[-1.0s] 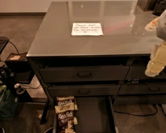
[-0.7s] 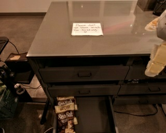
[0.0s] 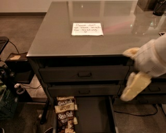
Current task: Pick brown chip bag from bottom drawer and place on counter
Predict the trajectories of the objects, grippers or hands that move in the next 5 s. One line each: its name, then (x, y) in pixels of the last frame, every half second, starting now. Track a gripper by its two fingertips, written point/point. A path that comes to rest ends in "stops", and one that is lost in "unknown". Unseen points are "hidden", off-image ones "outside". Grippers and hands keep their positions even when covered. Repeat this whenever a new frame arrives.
robot gripper: (123, 54)/(123, 99) (109, 68)/(106, 112) (107, 72)/(103, 115) (103, 79)/(101, 120) (94, 91)/(94, 128) (86, 95)/(86, 128) (84, 96)/(84, 127) (82, 97)/(82, 127) (77, 98)/(77, 126) (75, 99)/(74, 126) (74, 101)/(73, 127)

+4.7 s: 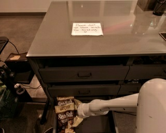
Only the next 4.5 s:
robot gripper: (74, 100)/(73, 126) (74, 102)/(73, 127) (73, 102)/(71, 128) (71, 102)/(68, 127) (69, 102)/(66, 123) (68, 102)/(66, 124) (69, 105)/(67, 123) (69, 109)/(67, 122) (68, 112)/(67, 121) (69, 113)/(68, 121)

